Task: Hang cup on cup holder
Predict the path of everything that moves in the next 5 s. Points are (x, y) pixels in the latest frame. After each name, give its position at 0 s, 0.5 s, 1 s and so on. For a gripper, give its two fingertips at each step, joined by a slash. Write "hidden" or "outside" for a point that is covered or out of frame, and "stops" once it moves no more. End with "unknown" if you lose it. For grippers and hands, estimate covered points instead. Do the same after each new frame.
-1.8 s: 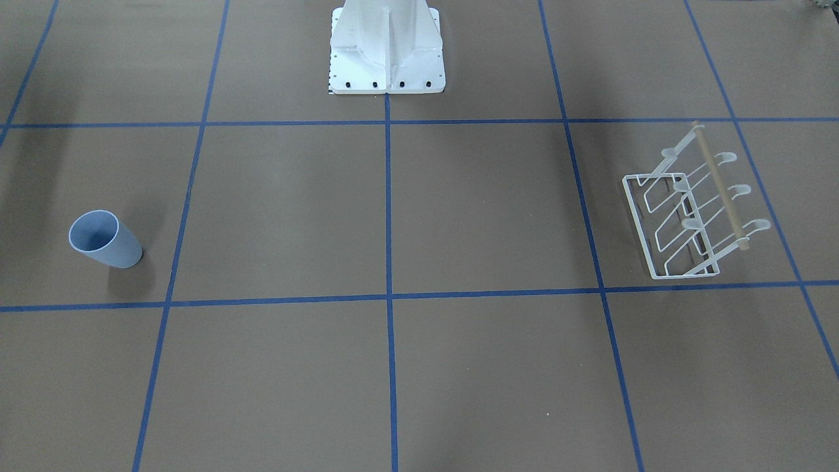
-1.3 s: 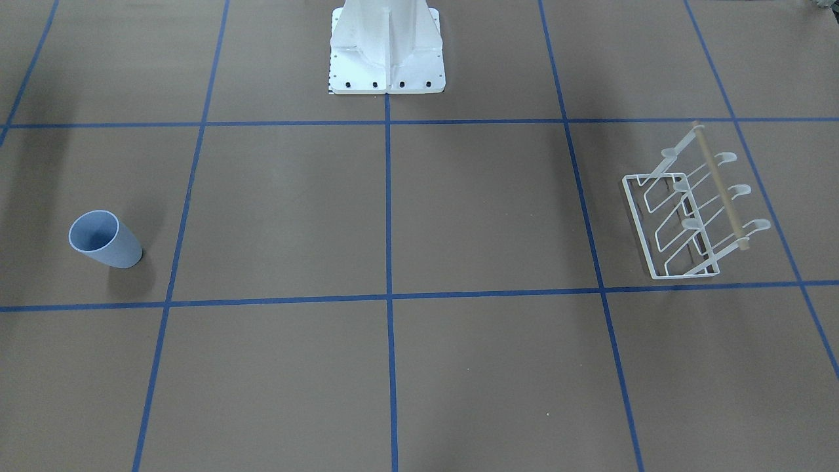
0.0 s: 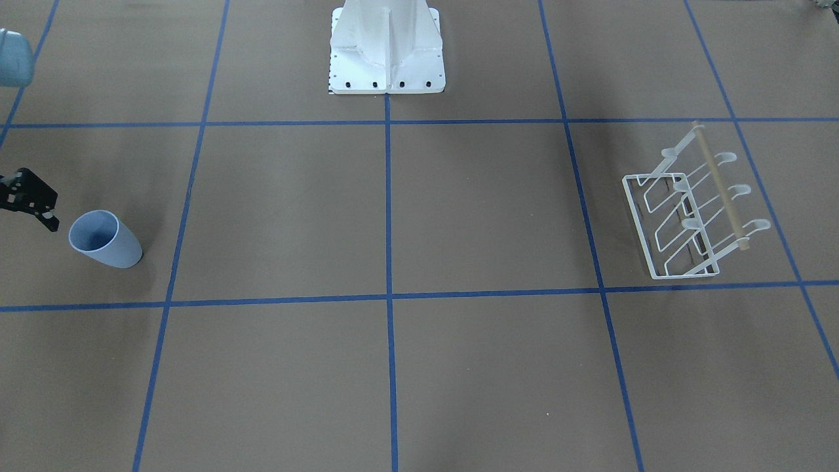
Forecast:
light blue cup: (106, 240) (106, 240) (108, 239) (121, 238) (146, 237) (177, 234) (244, 191) (312, 145) hidden hidden hidden
robot's left gripper: outside outside outside outside outside outside outside/(838, 152) (758, 161)/(733, 126) (617, 124)/(598, 81) (521, 71)/(508, 21) (494, 31)/outside
robot's right gripper: (52, 228)/outside (91, 236)/(33, 248) (95, 237)/(65, 244) (80, 238)/(77, 239) (93, 242)/(91, 243) (140, 237)/(137, 238) (201, 202)/(199, 203) (272, 160)/(271, 161) (340, 98)/(340, 100) (377, 27)/(377, 30) outside

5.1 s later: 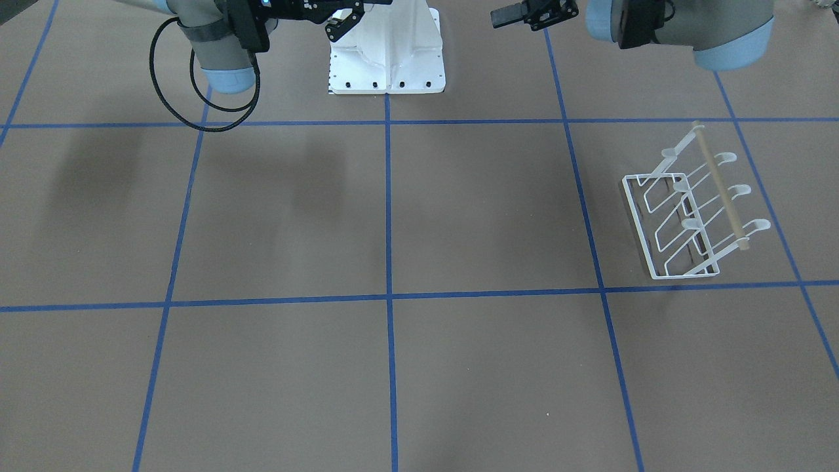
light blue cup: hidden hidden hidden hidden hidden hidden hidden (570, 85) (599, 109) (641, 145) (684, 167)
robot's left gripper: (491, 26)/outside (475, 5)/outside (468, 0)/outside outside outside outside (514, 40)/(507, 3) (581, 81)/(569, 48) (626, 119)/(606, 92) (674, 148)/(647, 126) (715, 167)/(681, 152)
robot's right gripper: outside outside outside/(404, 1) outside/(405, 2) outside/(401, 19) (365, 10)/(365, 73) (310, 124)/(289, 166) (218, 213)/(179, 235) (114, 258)/(56, 271) (7, 253)/outside outside

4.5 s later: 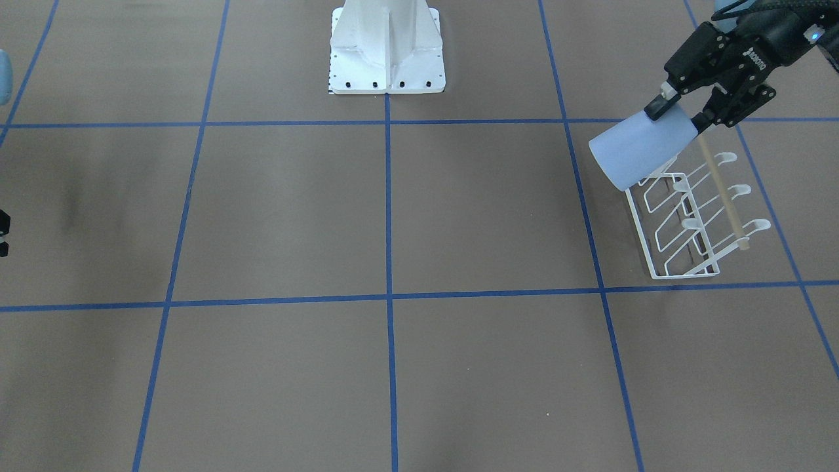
light blue cup: (642, 146) (685, 167) (716, 186) (719, 198) (706, 208) (694, 217) (687, 225) (682, 234) (677, 239) (671, 239) (667, 239)
robot's left gripper: (675, 148)/(648, 127) (716, 168)/(682, 152) (756, 180)/(712, 174) (751, 194)/(707, 190) (738, 202)/(695, 199) (724, 213)/(682, 211) (709, 224)/(669, 222) (707, 232)/(667, 230) (707, 236)/(662, 233) (728, 234)/(671, 229) outside/(776, 221)
robot's right gripper: (6, 252)/outside outside outside outside outside outside outside outside outside outside outside

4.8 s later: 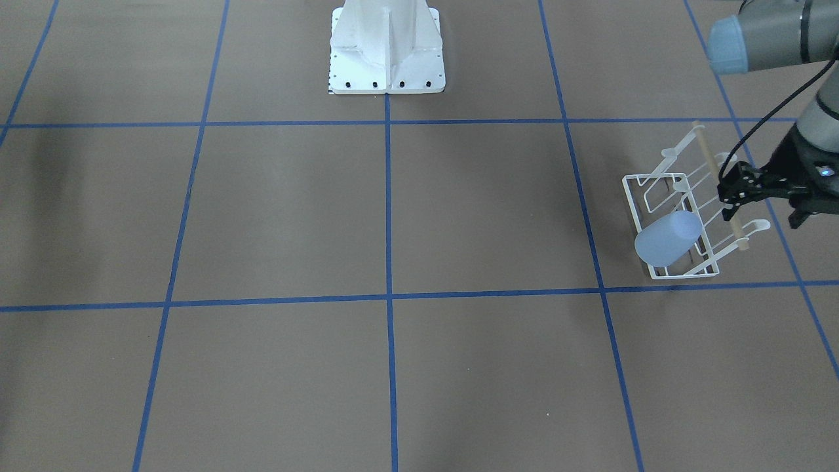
robot's left gripper: (784, 233)/(723, 225) outside outside outside outside outside outside stops

